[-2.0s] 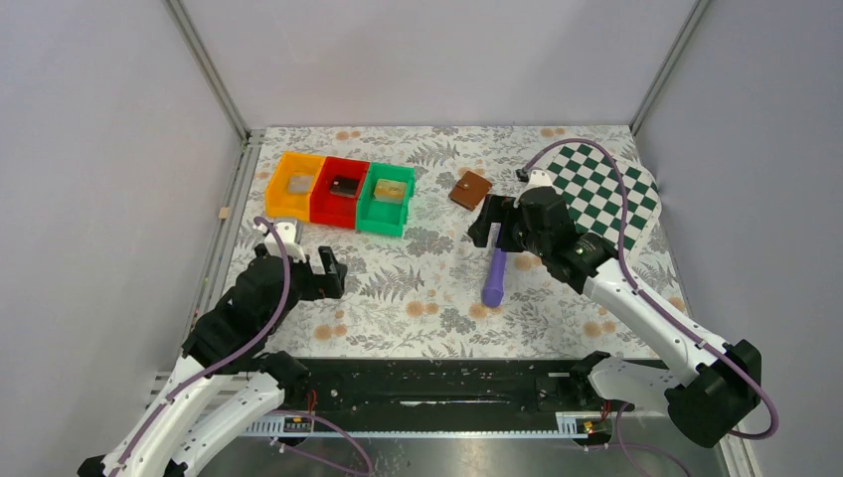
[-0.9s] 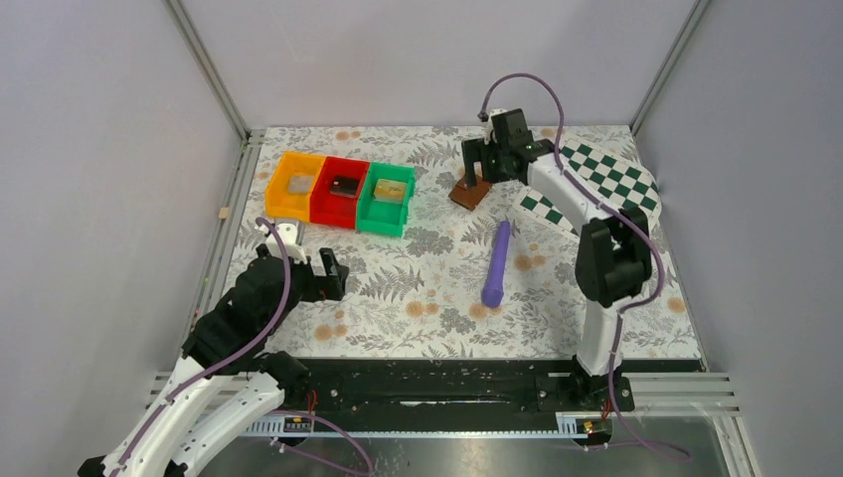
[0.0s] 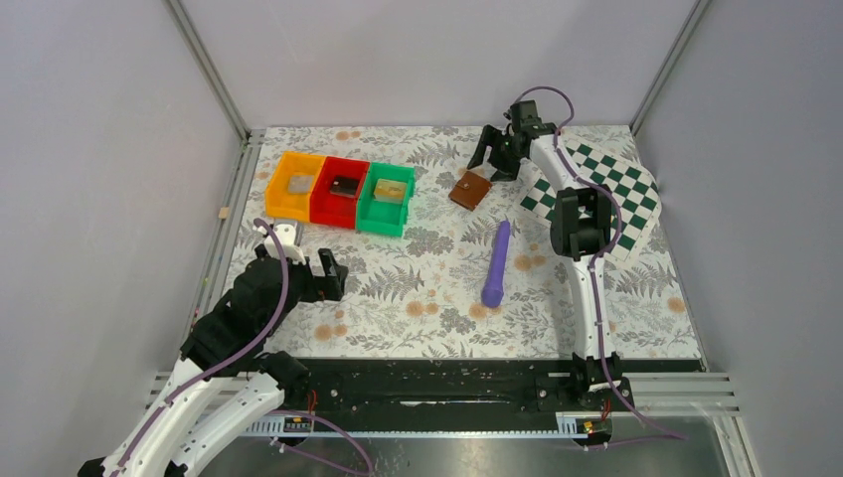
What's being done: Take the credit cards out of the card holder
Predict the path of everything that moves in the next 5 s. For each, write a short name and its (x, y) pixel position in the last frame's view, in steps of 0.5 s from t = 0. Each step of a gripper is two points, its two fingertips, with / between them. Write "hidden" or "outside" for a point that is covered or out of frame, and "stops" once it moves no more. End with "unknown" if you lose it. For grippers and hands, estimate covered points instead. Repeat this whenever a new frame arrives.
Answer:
brown leather card holder: (470, 190) (465, 193) (461, 195) (461, 200) (460, 203) (461, 203) (464, 204) (460, 205) (452, 206) stops
robot's right gripper: (467, 169)/(489, 179) (467, 174)/(483, 183) (478, 205)/(479, 205) (479, 230)/(479, 230) (453, 264)/(453, 264) (447, 197)/(470, 195) (465, 191)/(487, 189) (464, 204)/(481, 203) (470, 208)/(475, 208) (461, 202)/(475, 205) (462, 206)/(471, 207)

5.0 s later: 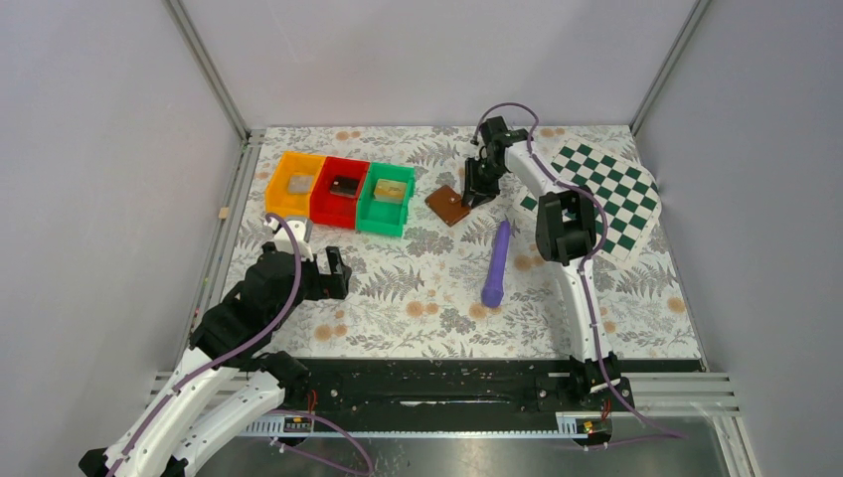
robot's right gripper: (462, 206)/(471, 207) (466, 214)/(466, 214) (465, 228)/(475, 228) (441, 170)/(463, 172) (449, 185)/(470, 185) (455, 196)/(473, 195) (444, 188)/(464, 192) (435, 159)/(451, 171) (440, 165)/(456, 180) (444, 177)/(459, 187) (448, 205)/(453, 207)

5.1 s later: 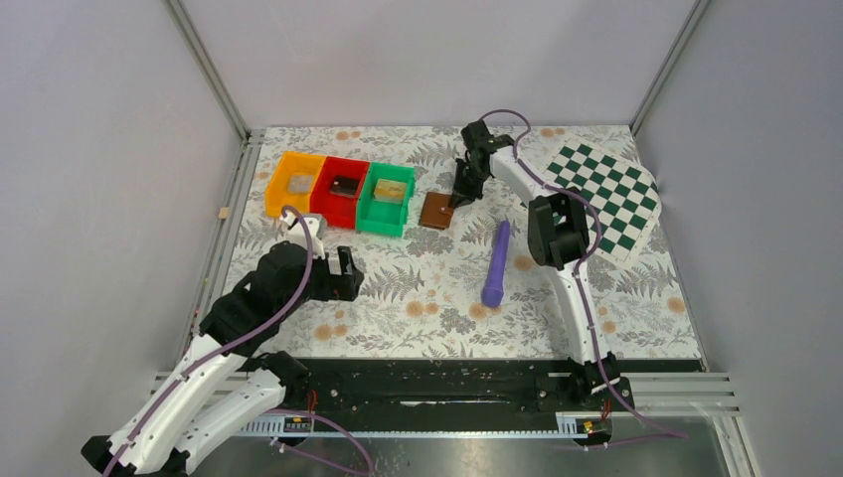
brown leather card holder: (436, 211) (432, 250) (427, 294) (424, 306) (424, 306) (424, 306) (423, 308) (423, 309) (423, 309) (423, 310) (413, 313)
robot's left gripper: (324, 270)/(362, 274) (326, 270)/(363, 273) (348, 290)/(380, 290) (365, 307)/(391, 303) (373, 300)/(394, 295) (359, 302)/(380, 296) (360, 303)/(381, 296) (363, 310)/(383, 303) (365, 312)/(384, 306) (369, 312)/(387, 306) (375, 314)/(394, 308)
robot's right gripper: (450, 207)/(453, 208) (458, 240)/(458, 240) (442, 287)/(442, 287) (436, 293)/(448, 292) (426, 303)/(441, 300) (422, 300)/(437, 295) (426, 300)/(439, 295) (423, 305)/(438, 300) (424, 309)/(440, 304) (430, 308)/(433, 307) (421, 310)/(423, 309)

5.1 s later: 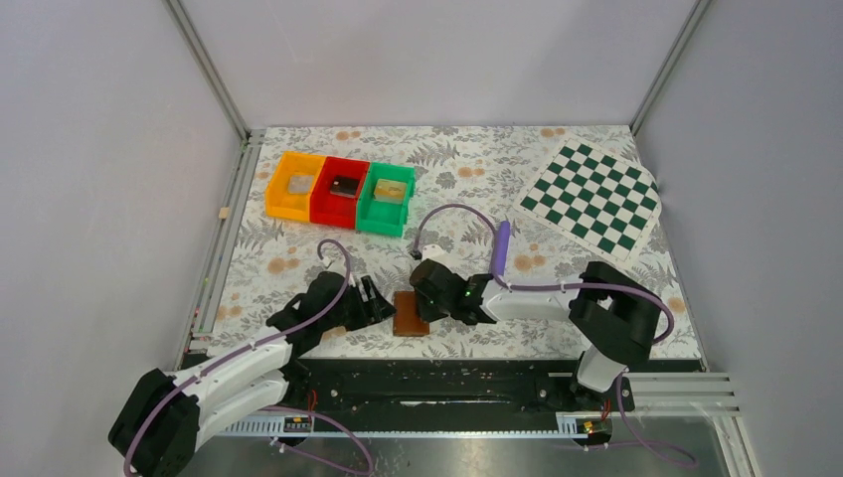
robot's left gripper: (377, 315)/(395, 309) (380, 314)/(396, 309) (386, 320)/(397, 316) (379, 320)/(390, 315) (377, 320)/(390, 314) (378, 318)/(390, 314) (379, 316)/(391, 312) (375, 311)/(397, 305) (378, 305)/(402, 302) (378, 309)/(384, 307) (364, 298)/(380, 295)
robot's right gripper: (418, 311)/(420, 310) (416, 311)/(416, 311) (410, 312)/(431, 307) (406, 316)/(429, 310) (415, 308)/(415, 308) (419, 307)/(419, 306) (415, 305)/(416, 305) (415, 301)/(415, 301) (417, 300)/(417, 300) (431, 305)/(432, 305) (435, 305)/(435, 305)

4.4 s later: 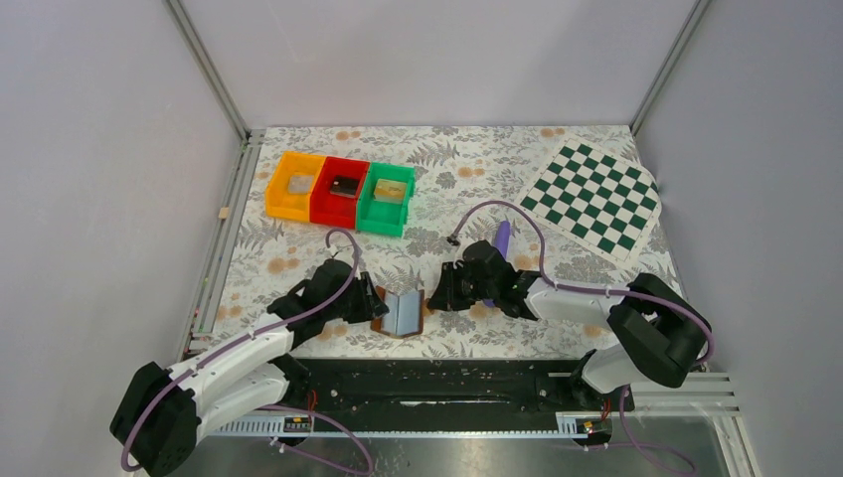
robot's left gripper: (380, 309)/(386, 308) (360, 302)/(376, 299) (404, 294)/(415, 293) (410, 299)/(422, 299) (398, 299)/(411, 298) (389, 302)/(403, 301) (388, 302)/(405, 301) (398, 305)/(411, 304) (414, 299)/(426, 298) (380, 300)/(384, 299) (394, 305)/(395, 305)

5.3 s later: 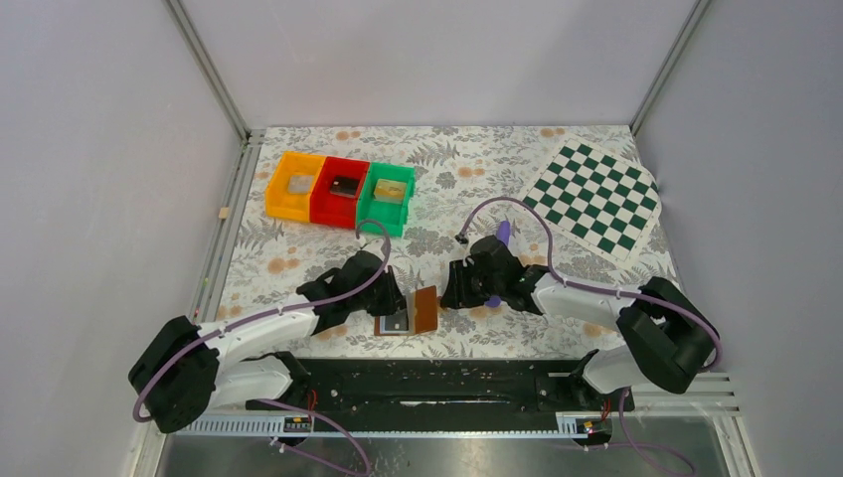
brown leather card holder: (406, 312) (404, 313) (403, 314) (407, 314) (410, 314) (413, 314) (414, 313) (416, 311) (421, 308) (430, 303) (431, 303)
black credit card: (395, 314) (396, 314) (396, 314) (398, 314) (400, 314) (402, 314) (403, 313) (410, 311) (418, 308) (426, 303) (425, 303)
robot's left gripper: (407, 304)/(408, 304) (416, 304)/(417, 304) (418, 307)/(419, 307) (403, 297)/(405, 297) (391, 307)/(392, 307) (390, 314)/(390, 313) (392, 311)/(392, 311) (394, 310)/(394, 310) (395, 308)/(396, 308) (391, 311)/(391, 311) (402, 303)/(404, 303)
robot's right gripper: (442, 302)/(449, 301) (436, 291)/(442, 290) (411, 314)/(414, 314) (417, 320)/(421, 320) (414, 318)/(419, 318) (412, 316)/(417, 316) (409, 315)/(413, 315) (417, 312)/(417, 312) (428, 309)/(428, 309) stops

